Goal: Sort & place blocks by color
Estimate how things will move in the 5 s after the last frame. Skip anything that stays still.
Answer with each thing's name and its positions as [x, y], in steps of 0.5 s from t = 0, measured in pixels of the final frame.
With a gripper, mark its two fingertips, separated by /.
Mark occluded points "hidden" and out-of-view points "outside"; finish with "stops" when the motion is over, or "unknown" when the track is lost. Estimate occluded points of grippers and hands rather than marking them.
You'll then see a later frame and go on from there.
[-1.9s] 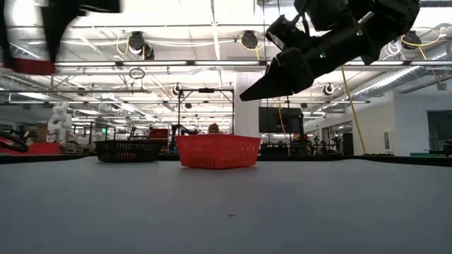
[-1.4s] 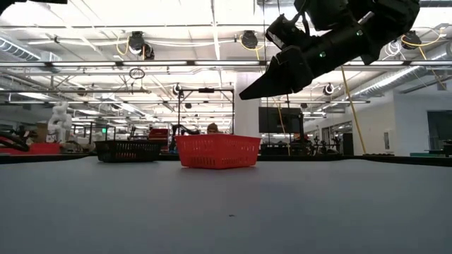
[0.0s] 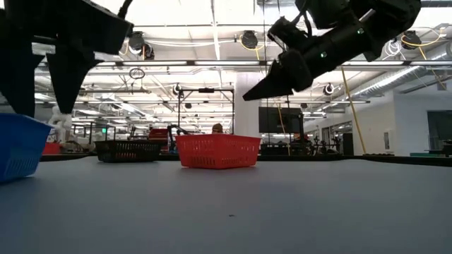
robot's left gripper: [63, 115]/[26, 122] [112, 100]/[92, 111] [69, 108]/[53, 118] outside outside outside [67, 102]/[62, 107] [177, 73]/[178, 68] [203, 74]/[204, 64] stops
robot's right gripper: [246, 97]/[248, 96] [249, 96]/[251, 96] [252, 102]/[253, 100] [251, 99]/[252, 98] [251, 100]/[252, 99] [251, 99]/[252, 99] [251, 99]/[252, 98] [281, 68]/[280, 72] [356, 40]/[343, 57] outside outside

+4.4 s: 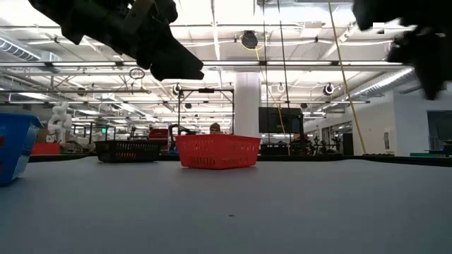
orange block: hidden hidden hidden hidden hidden hidden hidden [299, 66] [261, 38] [254, 18] [255, 24]
robot's left gripper: [204, 75]/[202, 66] [203, 74]/[201, 64] [210, 86]/[209, 79] [217, 96]/[217, 90] [216, 95]/[216, 89] [216, 95]/[216, 89] [224, 75]/[224, 69] [230, 15]/[235, 10] [242, 31]/[244, 23] [244, 26]/[243, 18] [244, 18]/[241, 10]
robot's right gripper: outside/[436, 90] outside outside outside outside outside outside [299, 75]/[297, 73] [258, 48]/[259, 46] [249, 30]/[248, 31] [250, 37]/[250, 38]

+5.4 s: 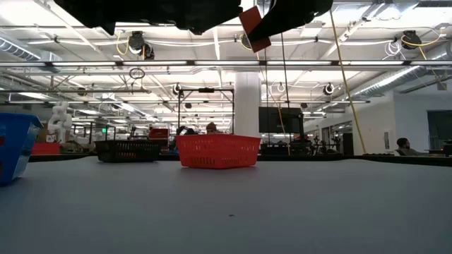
orange block: [255, 29] [252, 28] [249, 27] [247, 26] [246, 23] [245, 22] [244, 27] [224, 48] [190, 78] [157, 105] [133, 117]
robot's left gripper: [242, 11]/[239, 1] [240, 23]/[240, 17] [240, 9]/[241, 2] [241, 17]/[241, 11] [241, 14]/[242, 7] [242, 8]/[243, 1] [242, 8]/[243, 3] [239, 22]/[241, 19] [207, 55]/[211, 55] [163, 99]/[169, 100] [137, 114]/[145, 116]
robot's right gripper: [251, 39]/[251, 40] [247, 31]/[246, 32] [245, 41]/[245, 43] [242, 36]/[242, 39] [241, 34]/[240, 36] [239, 32]/[239, 35] [238, 32]/[239, 35] [241, 36]/[241, 40] [244, 45]/[246, 47] stops

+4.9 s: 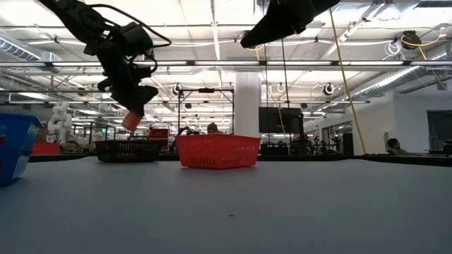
robot's left gripper: [138, 113]/[144, 115] [138, 113]/[153, 116] [184, 92]/[194, 87] [193, 52]/[193, 41] [166, 24]/[164, 21] [136, 47]/[136, 47] [115, 57]/[115, 56] [111, 56]/[111, 55] [106, 54]/[106, 54] [105, 58]/[104, 57] [104, 61]/[104, 60]
robot's right gripper: [245, 46]/[246, 47] [245, 46]/[246, 47] [248, 55]/[250, 56] [259, 38]/[261, 44] [308, 53]/[308, 57] [337, 62]/[336, 63] [345, 72]/[345, 72] [351, 65]/[351, 65] [352, 70]/[352, 70] [350, 75]/[350, 75] [350, 76]/[350, 76]

